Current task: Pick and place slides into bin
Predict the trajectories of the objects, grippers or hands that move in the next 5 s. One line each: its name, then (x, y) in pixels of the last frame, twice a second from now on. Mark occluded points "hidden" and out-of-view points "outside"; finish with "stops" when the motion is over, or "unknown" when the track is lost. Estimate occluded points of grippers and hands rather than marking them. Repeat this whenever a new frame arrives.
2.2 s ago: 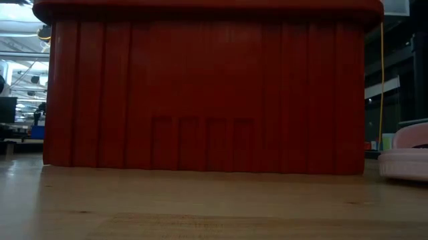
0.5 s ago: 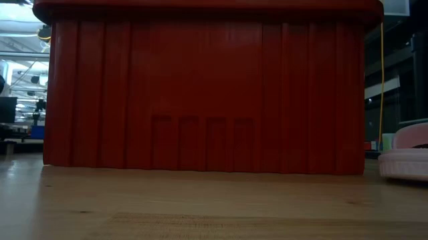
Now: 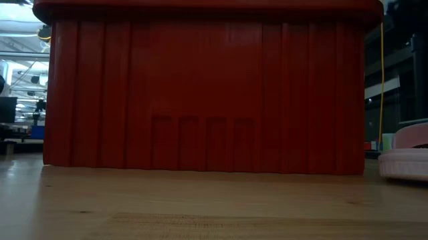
pink slide sandal: (411, 153) (413, 153) (415, 153) (416, 101) (419, 52) (415, 22) (381, 28) hidden hidden hidden hidden

